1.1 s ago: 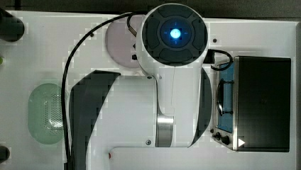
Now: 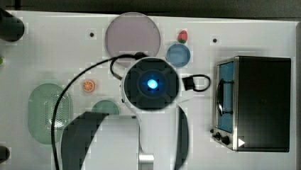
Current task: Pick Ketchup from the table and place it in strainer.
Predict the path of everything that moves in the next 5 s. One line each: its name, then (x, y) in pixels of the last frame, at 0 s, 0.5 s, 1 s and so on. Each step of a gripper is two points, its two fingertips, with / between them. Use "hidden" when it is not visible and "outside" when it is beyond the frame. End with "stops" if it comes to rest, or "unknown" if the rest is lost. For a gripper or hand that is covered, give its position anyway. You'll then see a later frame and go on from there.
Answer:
red ketchup bottle: hidden hidden hidden (143, 95) (146, 95) (144, 94) (139, 92) (108, 90) (60, 106) (45, 117) (51, 115)
gripper: (160, 106)/(134, 91) (157, 101)/(131, 99) (157, 100)/(134, 102) (155, 104)/(135, 106) (155, 106)/(136, 108) (152, 104)/(138, 106) (151, 104)/(136, 107) (114, 98)/(94, 101) (61, 119)/(42, 121) (41, 132)/(22, 133) (56, 127)/(32, 125)

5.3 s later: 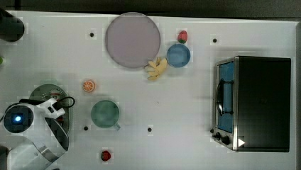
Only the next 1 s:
gripper: (59, 125)/(36, 123) (58, 106)/(30, 101) (117, 99)/(93, 84)

